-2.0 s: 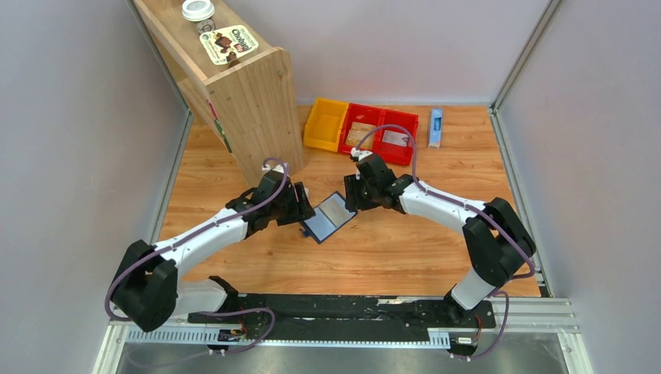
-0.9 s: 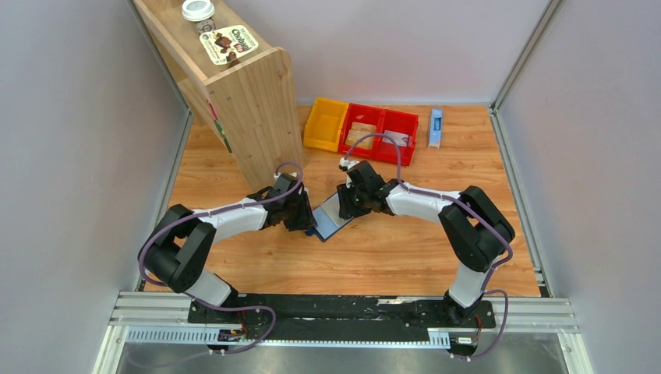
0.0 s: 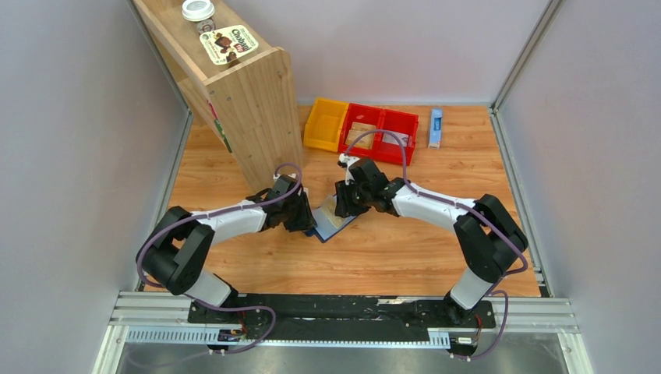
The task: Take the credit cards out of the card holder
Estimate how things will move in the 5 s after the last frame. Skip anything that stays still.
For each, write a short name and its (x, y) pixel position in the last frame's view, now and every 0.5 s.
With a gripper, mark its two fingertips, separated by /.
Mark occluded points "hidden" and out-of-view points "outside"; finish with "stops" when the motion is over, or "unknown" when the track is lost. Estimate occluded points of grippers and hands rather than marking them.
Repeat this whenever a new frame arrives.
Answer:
gold credit card: (335, 210) (336, 211) (338, 211) (335, 213) (332, 216) (330, 216) (330, 215) (329, 215) (326, 215) (321, 214) (316, 213)
robot's left gripper: (308, 227)/(316, 225) (287, 230)/(301, 226) (302, 215)/(314, 208) (316, 218)/(326, 210) (321, 219)/(330, 211) (322, 217)/(326, 214) (325, 213)/(328, 211) (328, 214)/(329, 213) (326, 215)/(326, 215) (315, 220)/(315, 220) (305, 222)/(305, 222)

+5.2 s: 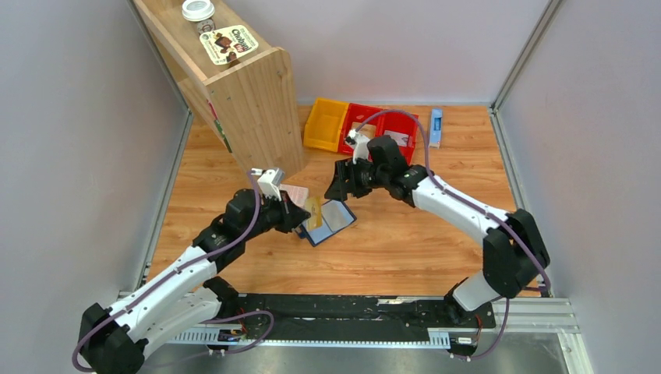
gold credit card: (314, 213) (325, 208) (334, 202) (354, 154) (359, 136) stops
robot's left gripper: (310, 214)/(310, 214) (322, 209)/(322, 209) (318, 202)/(323, 207) (255, 191)/(280, 195) (226, 202)/(253, 200) (236, 204)/(262, 203) (257, 216)/(279, 215) (277, 222)/(298, 220) (290, 232)/(308, 231) (300, 235)/(308, 234) (300, 235)/(307, 234)
robot's right gripper: (326, 196)/(342, 191) (330, 205)/(334, 195) (335, 198)/(335, 198) (364, 144)/(364, 144) (358, 130)/(359, 130) (364, 123)/(380, 128) (344, 190)/(362, 189) (337, 217)/(351, 215) (335, 223)/(346, 221) (332, 225)/(341, 223) (324, 225)/(334, 221)

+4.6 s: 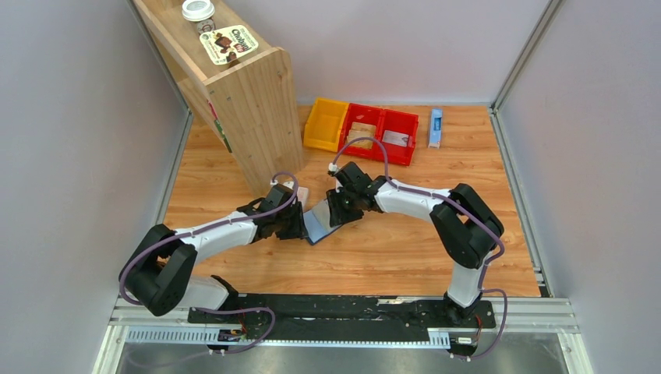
dark blue card holder: (323, 219) (323, 220) (323, 220) (323, 221) (322, 221) (321, 222) (321, 222) (322, 222) (339, 213) (352, 207) (344, 213)
gold credit card with dark stripe: (325, 213) hidden (315, 223) (316, 223) (315, 223) (314, 222) (316, 217) (319, 217) (336, 210) (348, 205) (339, 210)
robot's left gripper: (300, 235)/(308, 234) (300, 236)/(307, 235) (291, 235)/(300, 233) (286, 234)/(297, 231) (287, 240)/(296, 238) (288, 234)/(296, 232) (293, 227)/(300, 225) (304, 224)/(309, 223) (300, 229)/(305, 228) (297, 232)/(303, 231) (314, 214)/(319, 212)
robot's right gripper: (330, 225)/(339, 223) (319, 226)/(331, 222) (328, 220)/(335, 218) (316, 223)/(332, 214) (311, 234)/(329, 220) (312, 231)/(324, 222) (312, 224)/(323, 222) (313, 223)/(323, 222) (328, 216)/(341, 214) (343, 208)/(356, 208) (332, 217)/(342, 218)

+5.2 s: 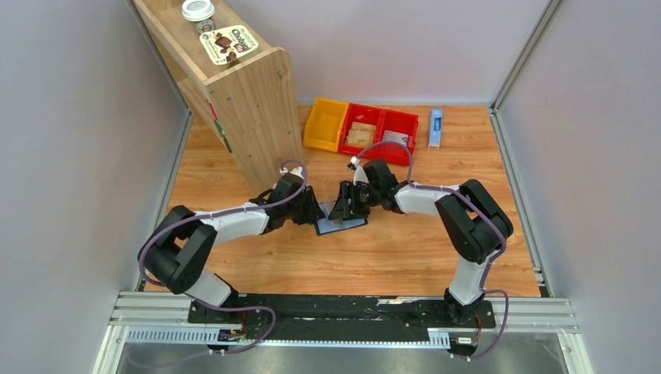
robot's left gripper: (319, 217)/(324, 216) (325, 216)/(330, 214) (328, 214)/(333, 213) (343, 206)/(347, 205) (337, 210)/(343, 208) (336, 213)/(344, 209) (337, 215)/(345, 210) (340, 214)/(344, 212) (342, 210)/(342, 210) (332, 213)/(332, 213) (320, 205)/(320, 205)
robot's right gripper: (330, 217)/(340, 218) (327, 218)/(341, 219) (328, 212)/(348, 211) (344, 198)/(367, 196) (352, 207)/(357, 207) (354, 211)/(357, 211) (354, 211)/(357, 212) (352, 211)/(356, 211) (352, 210)/(356, 211) (351, 209)/(359, 210) (347, 189)/(362, 182)

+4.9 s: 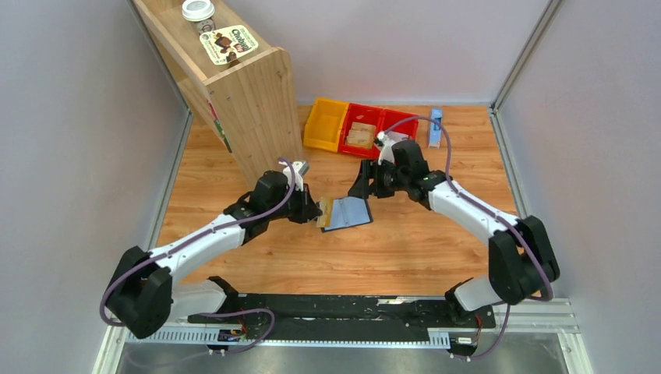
gold credit card with dark stripe: (325, 212) (327, 212) (328, 214) (334, 203) (362, 148) (361, 138) stops
robot's left gripper: (321, 212)/(321, 212) (321, 205)/(321, 205) (323, 213)/(323, 213) (314, 200)/(318, 206) (250, 185)/(275, 194) (244, 201)/(269, 205) (250, 207)/(274, 210) (262, 209)/(285, 212) (220, 204)/(247, 203) (198, 205)/(227, 202) (192, 206)/(221, 201)
robot's right gripper: (349, 193)/(365, 191) (338, 202)/(346, 187) (335, 206)/(337, 195) (333, 198)/(333, 198) (372, 135)/(372, 135) (362, 126)/(363, 126) (362, 123)/(375, 126) (352, 168)/(371, 166) (354, 213)/(370, 211) (355, 219)/(366, 218) (350, 218)/(351, 218)

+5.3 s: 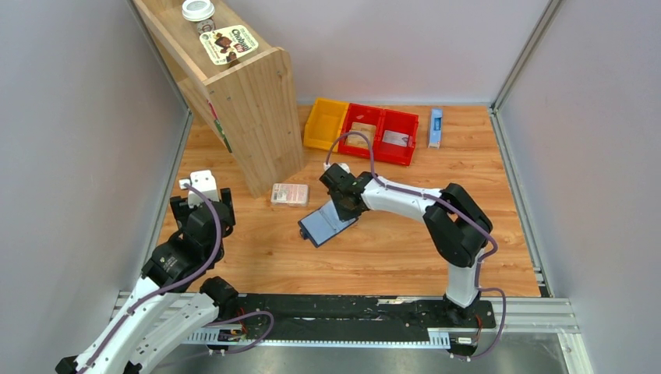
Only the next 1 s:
robot's left gripper: (191, 207)/(220, 201) (170, 215)/(199, 203) (144, 233)/(169, 214)
robot's right gripper: (347, 217)/(349, 216) (384, 185)/(414, 187) (474, 167)/(508, 185)

